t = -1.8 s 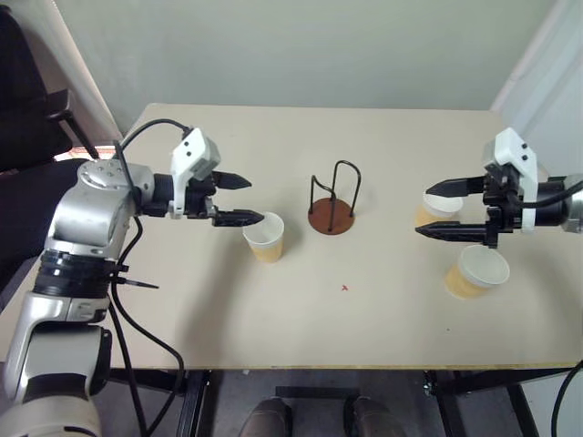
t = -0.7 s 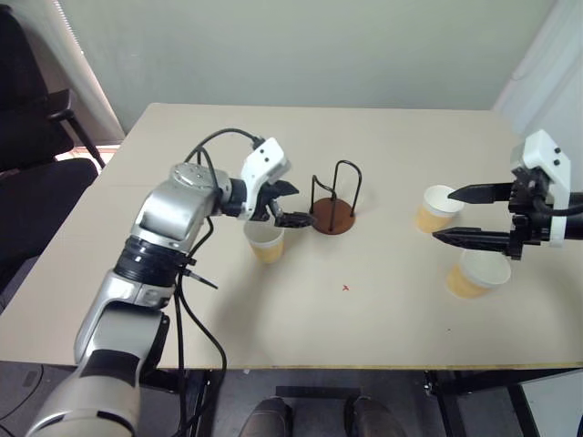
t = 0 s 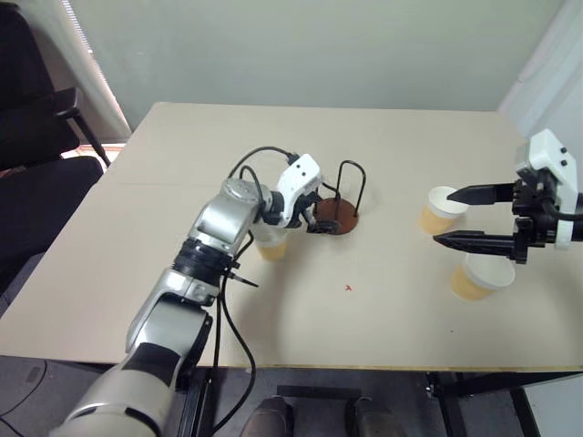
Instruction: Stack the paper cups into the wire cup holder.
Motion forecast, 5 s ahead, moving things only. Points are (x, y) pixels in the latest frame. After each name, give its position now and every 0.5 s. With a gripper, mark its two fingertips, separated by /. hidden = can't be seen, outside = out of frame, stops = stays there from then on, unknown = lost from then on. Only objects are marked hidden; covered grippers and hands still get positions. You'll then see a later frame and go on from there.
wire cup holder with wooden base: (335, 202) (338, 202) (340, 208) (350, 228) (368, 251) (375, 259) stops
yellow and white paper cup: (440, 209) (440, 209) (440, 209) (440, 209) (440, 209) (440, 209) (440, 209) (440, 209) (443, 209) (437, 157) (405, 196)
left gripper: (340, 227)/(322, 199) (346, 214)/(334, 193) (344, 211)/(338, 201) (351, 227)/(347, 222) (370, 253)/(366, 247) (356, 266)/(356, 240) (334, 251)/(334, 211) (319, 231)/(316, 191) (312, 232)/(310, 192) (298, 255)/(302, 213) (301, 260)/(307, 218)
right gripper: (433, 238)/(446, 198) (431, 240)/(445, 200) (430, 243)/(443, 202) (435, 253)/(445, 209) (443, 259)/(451, 212) (449, 245)/(460, 201) (445, 232)/(455, 193) (441, 232)/(446, 197) (439, 222)/(444, 207) (436, 180)/(453, 160) (413, 219)/(421, 200)

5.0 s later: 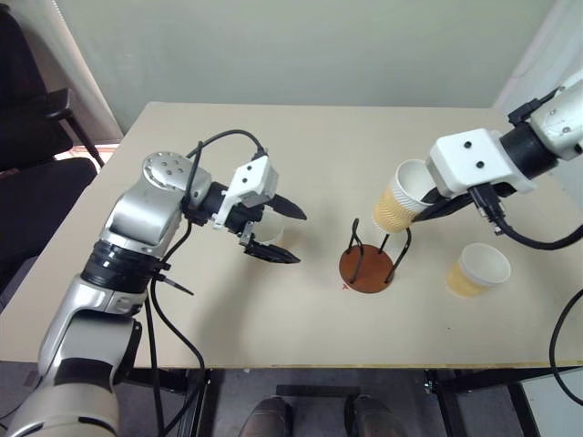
yellow and white paper cup: (405, 196) (394, 218) (382, 238) (373, 252) (373, 252) (373, 252) (373, 252) (373, 252) (377, 254) stops
yellow and white paper cup: (265, 238) (265, 238) (265, 238) (265, 238) (265, 238) (266, 236) (279, 233) (324, 196) (367, 202) (385, 217) (387, 234)
left gripper: (301, 260)/(307, 218) (300, 260)/(306, 218) (278, 261)/(283, 218) (256, 263)/(259, 220) (259, 266)/(263, 225) (271, 259)/(274, 233) (281, 253)/(284, 233) (325, 223)/(322, 196) (363, 230)/(361, 198) (376, 241)/(379, 212) (373, 249)/(387, 227)
right gripper: (413, 219)/(421, 200) (410, 239)/(408, 222) (413, 236)/(409, 207) (415, 231)/(411, 187) (413, 237)/(404, 191) (414, 243)/(405, 196) (418, 250)/(407, 202) (438, 257)/(426, 210) (459, 262)/(455, 209) (470, 265)/(472, 208) (470, 268)/(472, 211)

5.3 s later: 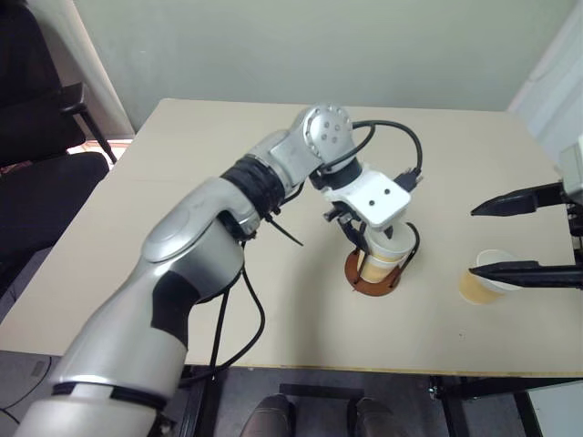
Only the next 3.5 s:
yellow and white paper cup: (488, 276) (488, 276) (488, 276) (488, 276) (491, 232) (470, 210) (430, 222) (390, 234)
left gripper: (370, 254)/(392, 237) (365, 231)/(395, 189) (348, 223)/(370, 177) (327, 233)/(348, 188) (313, 234)/(332, 190) (306, 234)/(325, 190) (305, 236)/(324, 192) (304, 238)/(324, 194)
right gripper: (468, 269)/(470, 214) (475, 277)/(484, 227) (478, 291)/(489, 249) (477, 303)/(488, 271) (487, 256)/(500, 240) (473, 233)/(482, 213) (439, 246)/(435, 218) (405, 258)/(387, 223)

